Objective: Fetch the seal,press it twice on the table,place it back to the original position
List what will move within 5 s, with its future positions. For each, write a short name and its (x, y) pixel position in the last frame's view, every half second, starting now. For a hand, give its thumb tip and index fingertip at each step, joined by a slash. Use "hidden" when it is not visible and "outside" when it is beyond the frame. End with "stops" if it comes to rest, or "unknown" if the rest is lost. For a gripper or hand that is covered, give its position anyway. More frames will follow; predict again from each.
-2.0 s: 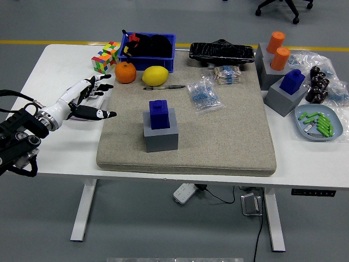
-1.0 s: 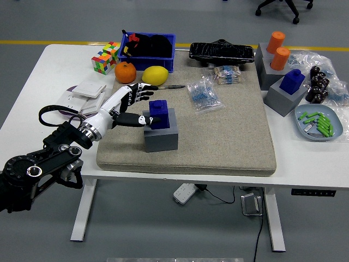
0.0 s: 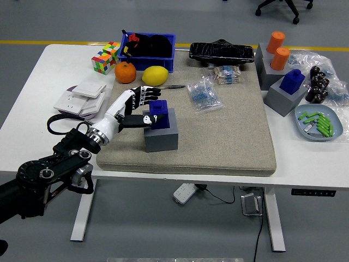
blue block seal: (159, 115) (159, 115) (158, 114) (151, 104) (137, 99) (126, 119) (125, 132) (125, 134) (124, 135) (124, 133) (123, 116)
black and white robot hand: (164, 116)/(160, 90) (163, 120)/(161, 97) (162, 118)/(159, 98) (155, 106)/(151, 86) (142, 102)/(136, 81) (131, 120)/(125, 102) (130, 132)/(124, 114) (128, 135)/(122, 118) (127, 138)/(121, 121) (127, 136)/(121, 118) (126, 120)/(120, 101)

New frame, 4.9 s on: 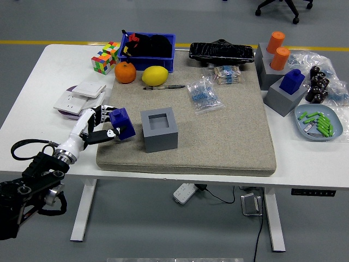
blue block seal: (122, 124) (127, 85) (153, 104) (160, 112) (160, 113) (160, 110) (155, 106) (154, 109) (154, 112) (159, 114) (161, 114)
black and white robot hand: (125, 128)/(119, 109) (130, 90)/(123, 68) (156, 109)/(152, 88) (163, 117)/(161, 96) (163, 118)/(161, 97) (163, 115)/(161, 94) (159, 111)/(155, 89) (158, 114)/(155, 92) (158, 117)/(154, 96) (163, 121)/(157, 98) (165, 120)/(159, 98)

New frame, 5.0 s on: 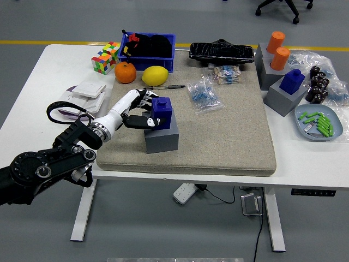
black and white robot hand: (165, 120)/(159, 98) (165, 123)/(160, 100) (165, 128)/(165, 100) (160, 123)/(157, 92) (134, 90)/(121, 61) (89, 54)/(65, 26) (46, 65)/(19, 44) (45, 68)/(19, 48) (45, 67)/(19, 48) (46, 65)/(20, 46) (47, 64)/(21, 45)

